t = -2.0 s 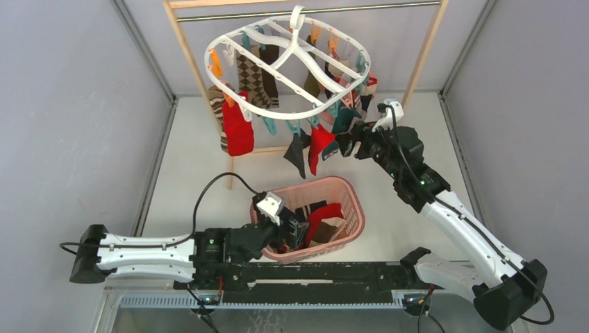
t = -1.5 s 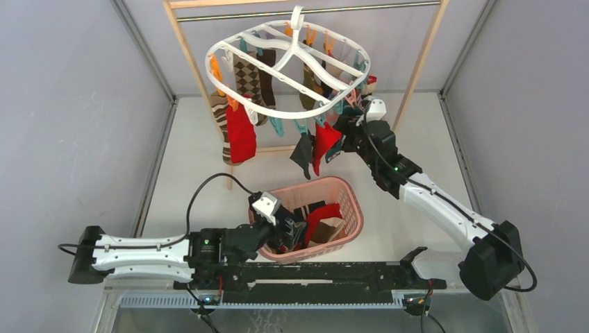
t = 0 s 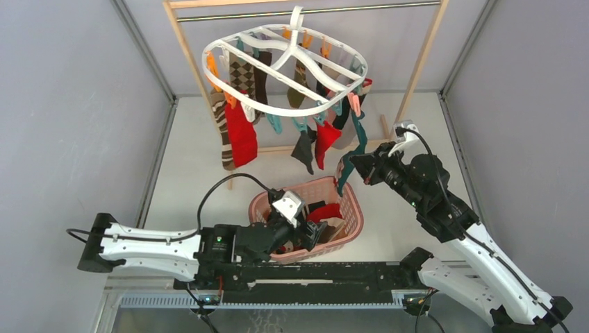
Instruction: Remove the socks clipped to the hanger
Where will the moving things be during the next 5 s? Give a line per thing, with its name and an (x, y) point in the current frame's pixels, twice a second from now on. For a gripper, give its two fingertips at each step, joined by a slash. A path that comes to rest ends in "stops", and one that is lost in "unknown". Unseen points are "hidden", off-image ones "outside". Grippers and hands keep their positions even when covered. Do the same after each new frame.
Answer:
dark teal sock: (352, 154) (332, 161) (322, 162) (317, 161) (305, 158) (294, 155) (290, 154) stops
grey sock with striped cuff: (347, 127) (347, 130) (345, 133) (343, 138) stops
pink sock with mint patches: (341, 92) (369, 103) (376, 108) stops
robot's left gripper: (301, 200)/(326, 221) (305, 186)/(332, 206) (303, 176)/(328, 194) (307, 176)/(314, 181) (289, 168)/(295, 171) (285, 174)/(292, 177) (279, 171)/(286, 174) (273, 171)/(279, 173) stops
robot's right gripper: (350, 157)/(350, 157) (329, 173)/(329, 173) (317, 177)/(317, 177) (313, 177)/(313, 177) (314, 173)/(322, 167) (324, 146)/(334, 136) (318, 132)/(329, 117) (322, 123)/(332, 107) (316, 120)/(326, 105) (311, 120)/(320, 105) (311, 117)/(318, 105)

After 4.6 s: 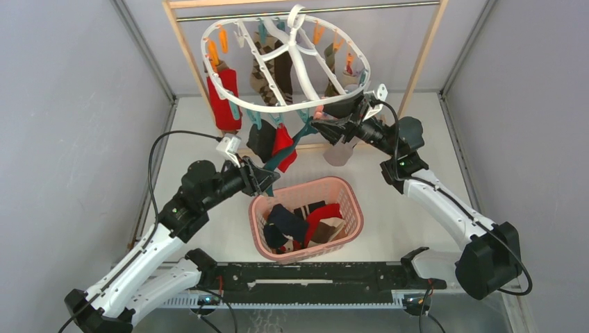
dark teal sock: (285, 153) (287, 152) (289, 152) (286, 154) (287, 153) (289, 152) (285, 164) (284, 181) (289, 194) (292, 206) (292, 211)
robot's left gripper: (272, 172)/(279, 174) (271, 172)/(278, 174) (271, 172)/(278, 174) (271, 174)/(278, 176) (271, 174)/(277, 177) (272, 174)/(278, 177) (272, 174)/(278, 177) (274, 176)/(279, 178) (284, 186)/(287, 190) (286, 202)/(295, 206) (283, 205)/(299, 210)
robot's right gripper: (310, 120)/(319, 105) (312, 116)/(318, 105) (315, 111)/(318, 105) (309, 117)/(317, 105) (309, 116)/(317, 105) (309, 116)/(319, 103) (320, 107)/(324, 101) (323, 104)/(323, 104) (309, 113)/(310, 111) (298, 125)/(307, 117) (306, 141)/(318, 131)

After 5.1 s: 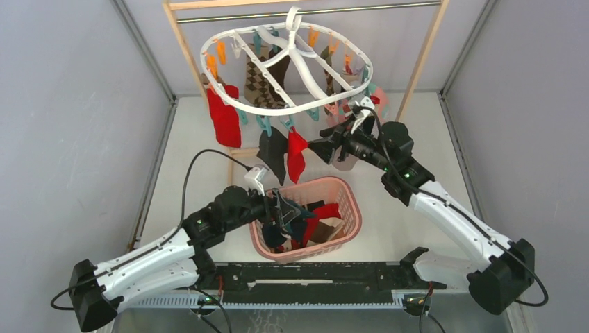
white round clip hanger: (286, 68) (284, 67) (286, 68) (288, 69) (290, 70) (299, 71) (295, 70) (291, 68) (286, 64) stops
grey sock with striped cuff: (345, 141) (347, 127) (345, 117) (344, 107) (342, 97) hidden hidden (373, 140) (328, 153) (308, 156) (297, 157)
pink sock with mint patches: (375, 100) (344, 90) (337, 90) (331, 90) (325, 89) (315, 87) (345, 94) (366, 104) (365, 118) (369, 122) (375, 125)
robot's left gripper: (283, 205)/(299, 210) (281, 204)/(299, 211) (276, 202)/(294, 209) (276, 203)/(294, 210) (277, 204)/(295, 212) (278, 206)/(295, 215) (276, 208)/(294, 217) (278, 212)/(295, 223) (277, 208)/(294, 221) (271, 196)/(290, 210) (269, 182)/(292, 196)
robot's right gripper: (308, 142)/(320, 132) (342, 142)/(356, 136) (358, 129)/(372, 126) (337, 121)/(353, 118) (353, 101)/(353, 101) (369, 106)/(369, 106) (397, 127)/(397, 127) (388, 142)/(388, 142) (336, 162)/(336, 162) (296, 166)/(296, 166) (285, 169)/(285, 169)

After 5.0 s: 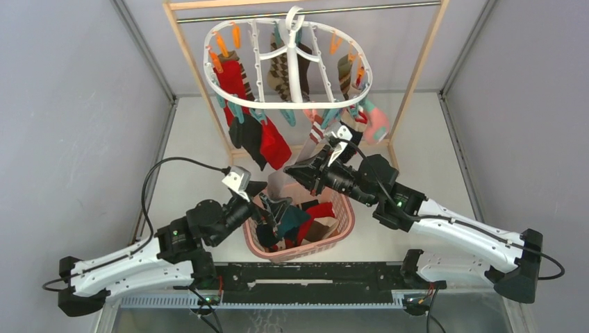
white round clip hanger: (287, 63) (284, 62) (284, 62) (284, 62) (282, 61) (282, 61) (281, 60) (285, 62) (294, 63) (302, 63) (304, 62)
grey sock with striped cuff: (297, 156) (297, 159) (288, 160) (280, 159) (275, 159) (270, 161) (272, 161) (316, 162) (326, 160) stops
pink sock with mint patches: (375, 122) (368, 130) (369, 129) (369, 130) (362, 133) (358, 135) (342, 137) (351, 136) (368, 134) (385, 131) (381, 138)
robot's left gripper: (269, 184)/(292, 198) (278, 175)/(292, 182) (279, 175)/(279, 175) (271, 176)/(271, 176) (265, 175)/(265, 175) (261, 176)/(261, 176) (262, 176)/(262, 176) (254, 175)/(275, 184) (256, 177)/(280, 189) stops
robot's right gripper: (285, 168)/(285, 168) (281, 177)/(281, 177) (283, 181)/(292, 172) (358, 148)/(375, 144) (362, 146)/(376, 143) (361, 136)/(374, 132) (349, 141)/(351, 140) (352, 140)/(352, 140) (376, 133)/(376, 133) (400, 132)/(400, 132) (393, 143)/(393, 143)

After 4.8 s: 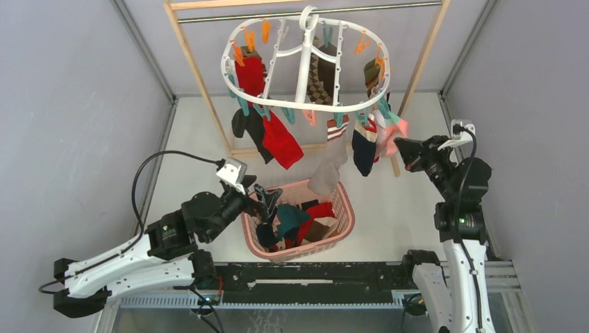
white round clip hanger: (306, 63) (301, 62) (299, 61) (302, 60) (308, 61) (306, 61) (301, 62) (299, 60) (318, 62) (312, 62) (306, 62)
grey sock with striped cuff: (330, 160) (320, 162) (306, 162) (293, 162) (294, 165) (302, 166) (315, 166) (277, 162) (265, 159) (279, 163) (282, 166)
pink sock with mint patches: (389, 132) (361, 153) (323, 149) (299, 151) (314, 157) (336, 152) (341, 148) (286, 148) (278, 158) (295, 166) (303, 167)
robot's left gripper: (258, 177)/(282, 189) (260, 178)/(283, 190) (262, 178)/(284, 191) (255, 177)/(276, 190) (257, 163)/(279, 176) (275, 152)/(300, 165) (263, 150)/(289, 162) (232, 151)/(258, 159) (228, 154)/(255, 160) (251, 153)/(279, 161) (267, 141)/(295, 149)
robot's right gripper: (398, 138)/(398, 138) (368, 153)/(368, 153) (321, 151)/(321, 151) (293, 147)/(293, 147) (309, 161)/(309, 161) (330, 154)/(330, 154) (344, 147)/(344, 147) (279, 151)/(279, 151) (277, 159)/(277, 159) (294, 167)/(294, 167) (300, 168)/(300, 168)

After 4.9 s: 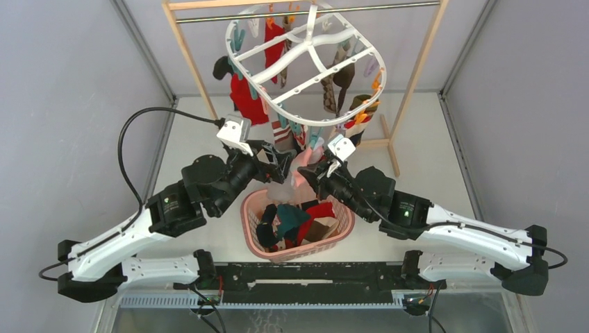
robot's left gripper: (266, 142)/(294, 150) (278, 134)/(307, 143) (284, 133)/(312, 140) (289, 131)/(313, 137) (297, 131)/(320, 136) (300, 130)/(319, 134) (304, 130)/(314, 132) (304, 129)/(310, 130) stops
robot's right gripper: (301, 168)/(301, 168) (299, 172)/(299, 172) (298, 169)/(298, 169) (296, 169)/(296, 169) (294, 170)/(294, 170) (294, 171)/(294, 171) (294, 170)/(294, 170) (296, 170)/(296, 170) (310, 167)/(310, 167) (312, 173)/(312, 173) (306, 183)/(306, 183)

